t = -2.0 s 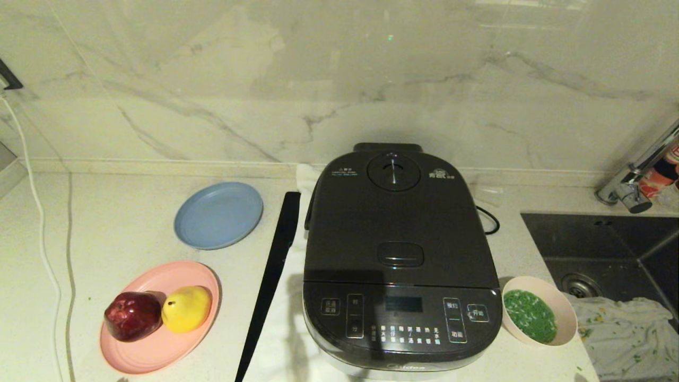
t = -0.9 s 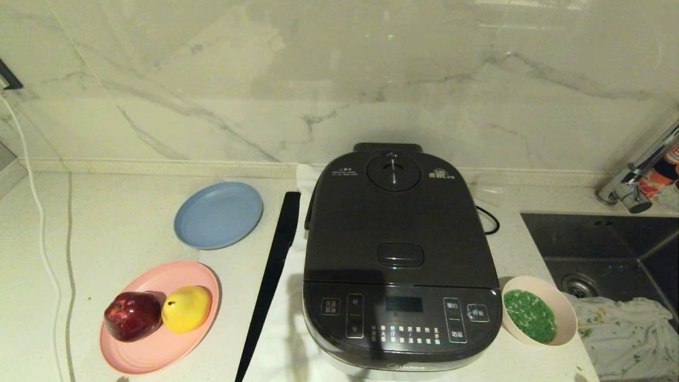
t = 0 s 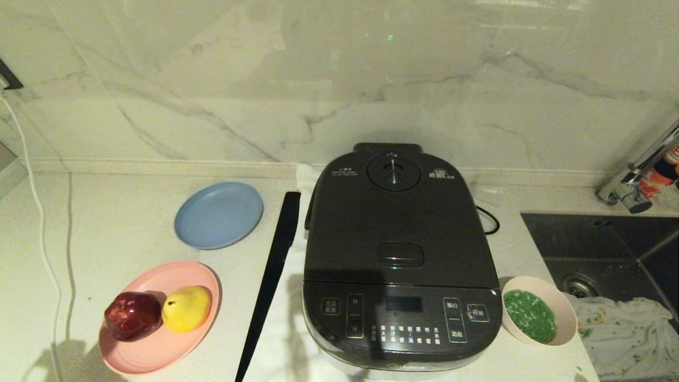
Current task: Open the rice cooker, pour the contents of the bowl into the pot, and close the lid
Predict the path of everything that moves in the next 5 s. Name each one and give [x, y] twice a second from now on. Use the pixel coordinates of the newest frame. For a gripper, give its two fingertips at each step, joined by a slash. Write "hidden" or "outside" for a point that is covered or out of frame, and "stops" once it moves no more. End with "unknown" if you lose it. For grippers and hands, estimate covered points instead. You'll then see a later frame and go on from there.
left gripper: outside outside [276, 114]/[277, 121] [302, 143]/[304, 150] [333, 178]/[334, 184] [364, 212]/[365, 218] [375, 225]/[376, 231] [385, 236]/[386, 242] [395, 247]/[396, 254] [396, 251]/[397, 257] [382, 234]/[383, 240]

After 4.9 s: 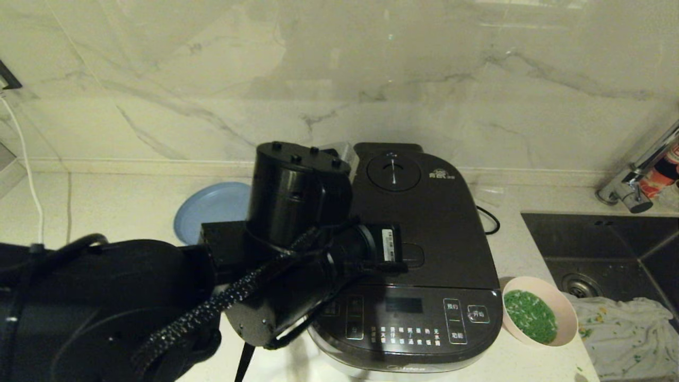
black rice cooker lid: [399, 220] [399, 220] [399, 220] [399, 220] [399, 220] [400, 219] [403, 211] [413, 158] [418, 113] [417, 100] [416, 94]
left gripper: [385, 239]/[386, 245] [367, 205]/[368, 211] [373, 242]/[375, 248] [384, 247]/[385, 253] [394, 252]/[395, 259] [397, 253]/[399, 259] [389, 239]/[390, 246] [352, 166]/[354, 173] [335, 138]/[337, 146] [352, 181]/[354, 190] [385, 171]/[387, 179]

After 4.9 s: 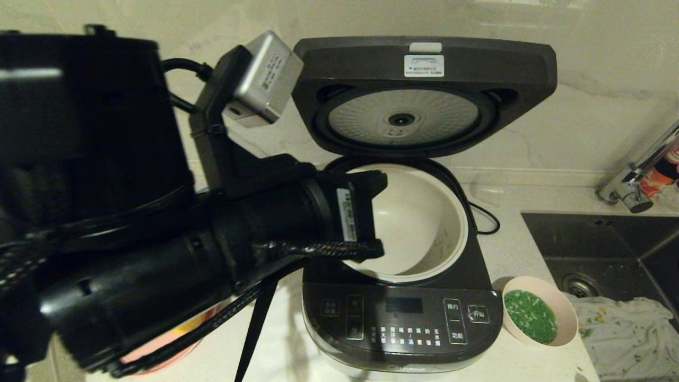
black rice cooker lid: [416, 94] [416, 94] [416, 86] [413, 73] stops
left gripper: [383, 175]/[385, 184] [397, 143]/[398, 150] [407, 111]/[408, 117] [408, 96]/[410, 102] [402, 90]/[403, 96] [296, 95]/[298, 103] [131, 178]/[134, 185] outside outside outside outside

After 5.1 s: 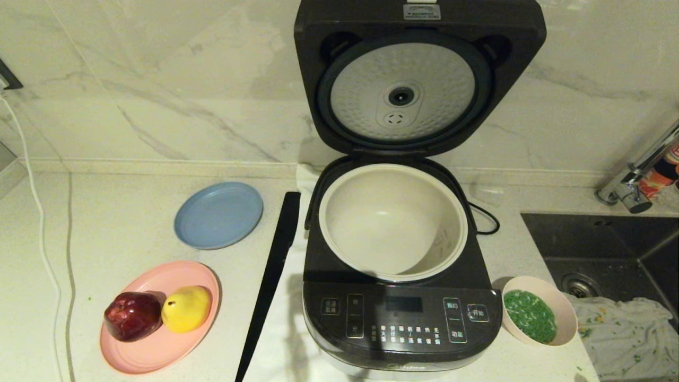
right gripper: outside outside outside outside outside outside outside outside [644, 180]/[643, 187] [626, 180]/[625, 186] [610, 182]/[608, 188]

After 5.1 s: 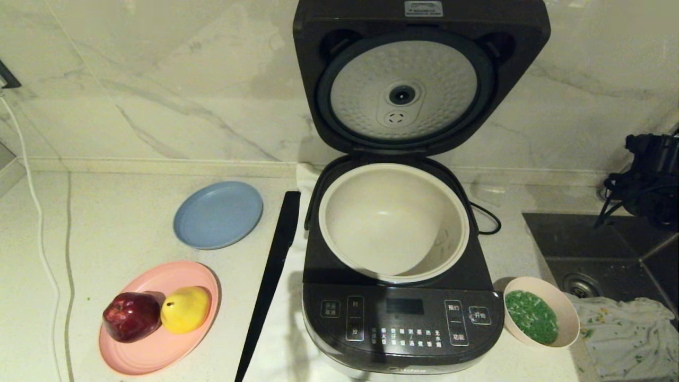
right gripper: [606, 183]/[605, 189] [604, 179]/[603, 185] [604, 178]/[603, 184] [605, 181]/[604, 187] [609, 184]/[608, 190] [621, 180]/[620, 186] [650, 198]/[650, 205] [656, 284]/[656, 291] [647, 345]/[648, 351] [599, 337]/[600, 344] [569, 336]/[576, 342]

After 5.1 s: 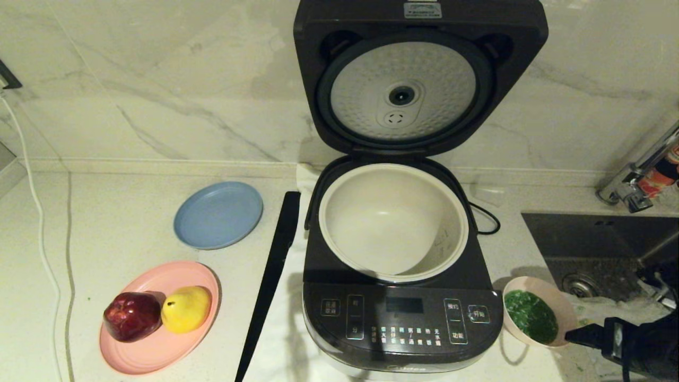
pink bowl of chopped greens: [539, 311] [539, 311] [539, 311] [545, 314] [552, 318] [564, 320] [602, 308] [650, 297] [676, 299] hidden hidden
right gripper: [565, 335]/[573, 342] [558, 332]/[566, 341] [551, 328]/[560, 341] [558, 330]/[565, 340] [567, 332]/[572, 339] [581, 333]/[585, 338] [618, 327]/[621, 331] [650, 318]/[654, 323] outside outside outside

